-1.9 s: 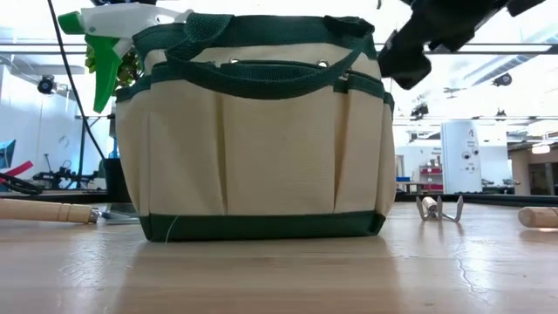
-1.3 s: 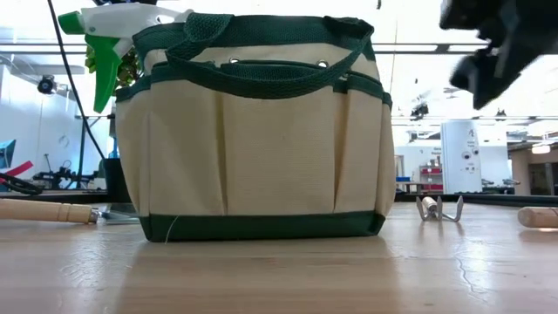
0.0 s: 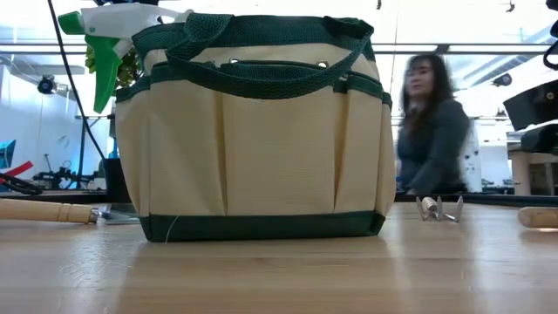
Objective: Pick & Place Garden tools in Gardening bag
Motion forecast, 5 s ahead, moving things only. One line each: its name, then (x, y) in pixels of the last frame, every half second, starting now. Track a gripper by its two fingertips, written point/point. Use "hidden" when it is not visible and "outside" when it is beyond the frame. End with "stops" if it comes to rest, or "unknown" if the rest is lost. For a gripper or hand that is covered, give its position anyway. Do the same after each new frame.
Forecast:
wooden-handled weeder: (549, 217) (519, 165) hidden hidden hidden hidden hidden hidden hidden hidden hidden
robot's left gripper: (161, 37)/(168, 39) (161, 37)/(169, 39) (173, 34)/(182, 32) (219, 10)/(228, 2) outside outside outside outside outside outside outside
robot's right gripper: outside (543, 178)/(537, 178) (411, 3)/(409, 2) outside outside outside outside outside outside outside outside

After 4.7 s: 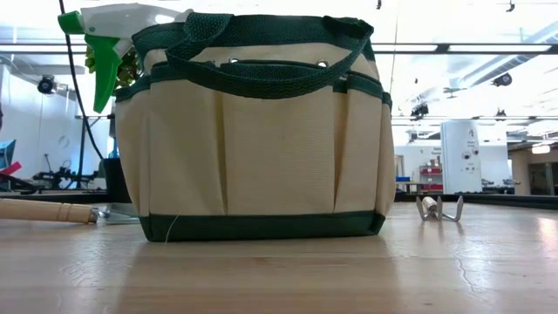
beige and green gardening bag: (256, 130) (256, 130) (256, 130) (256, 130) (256, 130) (256, 130) (263, 129) (275, 128) (272, 128) stops
wooden-handled weeder: hidden hidden hidden hidden (366, 7) (366, 31) hidden hidden hidden hidden hidden
white and green spray bottle: (154, 104) (154, 104) (154, 104) (154, 104) (154, 104) (154, 104) (162, 103) (174, 102) (168, 107) (163, 109) (162, 108)
robot's right gripper: outside outside outside outside outside (355, 27)/(355, 32) (365, 75)/(365, 79) (375, 108)/(374, 112) (365, 78)/(363, 93) (364, 52)/(360, 79) outside/(375, 9)

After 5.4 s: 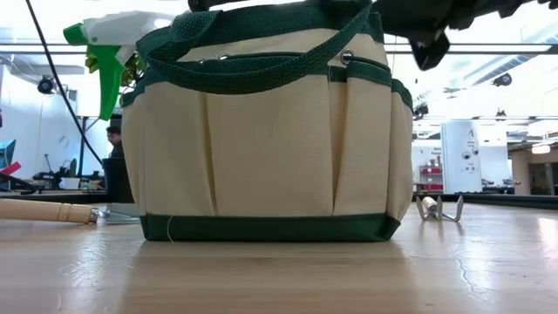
beige and green gardening bag: (268, 126) (268, 126) (275, 126) (280, 127) (285, 128) stops
white and green spray bottle: (160, 108) (160, 108) (168, 110) (172, 113) (176, 116) stops
robot's left gripper: outside outside outside outside (236, 19)/(238, 5) (129, 93)/(130, 81) (133, 137)/(130, 124) (124, 174)/(125, 155) (135, 187)/(133, 169) (129, 211)/(129, 193) (126, 208)/(125, 194)
robot's right gripper: (364, 15)/(363, 23) (351, 10)/(351, 10) (356, 29)/(356, 29) outside (444, 11)/(444, 11) (464, 68)/(464, 68) (464, 77)/(464, 77) (467, 75)/(467, 75) (464, 71)/(464, 71) stops

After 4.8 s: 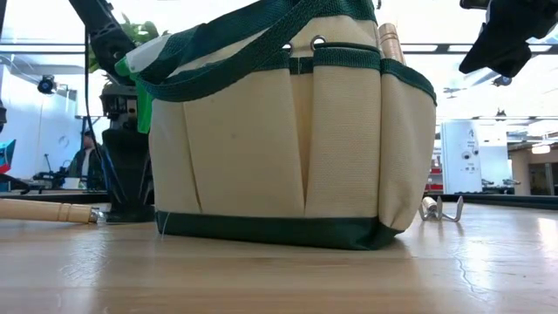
narrow trowel with wooden handle: (85, 213) (78, 212) (92, 163) (149, 59) hidden hidden hidden hidden hidden (246, 27) (250, 29)
robot's left gripper: (131, 210)/(130, 191) (124, 199)/(124, 198) (120, 157)/(120, 157) (165, 50)/(165, 50) outside outside outside outside outside outside outside

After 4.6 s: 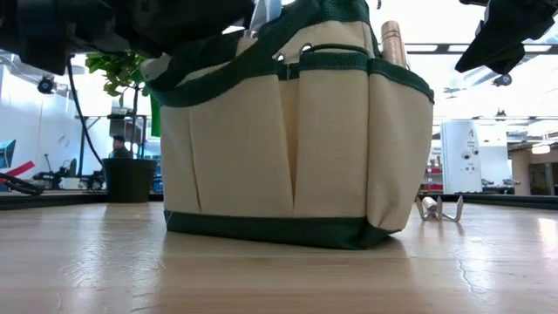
beige and green gardening bag: (289, 131) (291, 130) (289, 129) (285, 130) (281, 130) (279, 130) (278, 131) (279, 130) (280, 130) (272, 129) (269, 126)
wooden-handled weeder: (398, 110) (400, 112) (398, 112) (392, 113) (387, 114) (387, 116) (387, 117) (387, 116) (386, 116) (371, 105) (344, 92)
narrow trowel with wooden handle: (249, 33) (250, 28) (253, 42) (251, 38) (248, 33) (250, 34) (252, 34) (252, 33) (253, 32) (211, 30) (178, 46)
white and green spray bottle: (187, 123) (178, 123) (170, 135) (168, 129) (166, 123) (161, 125) (157, 127) (158, 124) (160, 121) (156, 122) hidden
robot's left gripper: outside outside (252, 26)/outside outside outside (140, 58)/(136, 42) (98, 68)/(98, 67) (79, 78)/(79, 77) (66, 92)/(66, 91) (99, 89)/(99, 88) (154, 126)/(154, 125)
robot's right gripper: (459, 69)/(459, 69) (460, 69)/(460, 69) (460, 69)/(460, 69) (461, 69)/(460, 69) (460, 69)/(460, 69) (467, 66)/(467, 66) (464, 134)/(464, 134) (437, 136)/(437, 136) (404, 158)/(404, 158) (384, 152)/(384, 152) (370, 137)/(370, 137)

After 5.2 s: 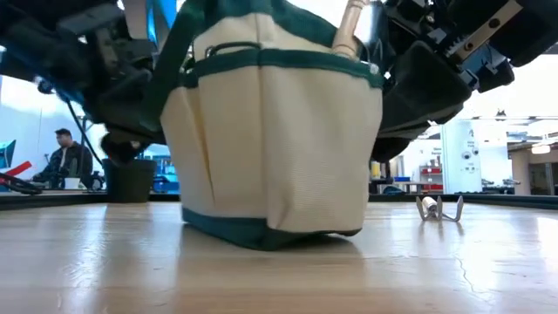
wooden-handled weeder: (330, 87) (307, 90) (306, 92) stops
narrow trowel with wooden handle: (167, 57) (167, 74) stops
three-pronged hand rake: (437, 208) (437, 208) (437, 208) (437, 208) (437, 208) (438, 208) (439, 208) (455, 209) (483, 204) (445, 157) (401, 80)
wide shiny metal trowel: (354, 90) (345, 93) (345, 95) stops
robot's left gripper: (181, 133)/(181, 133) (221, 125)/(221, 125) (223, 118)/(223, 118) (191, 31)/(191, 31) outside outside outside outside outside outside (185, 2)/(185, 1)
robot's right gripper: (366, 127)/(366, 127) (356, 129)/(356, 130) (363, 141)/(363, 141) (419, 131)/(419, 131) (434, 155)/(434, 155) (432, 171)/(437, 175) (422, 211)/(447, 215) (426, 210)/(443, 212) (435, 213)/(438, 213) (393, 159)/(396, 161) (349, 45)/(350, 49)

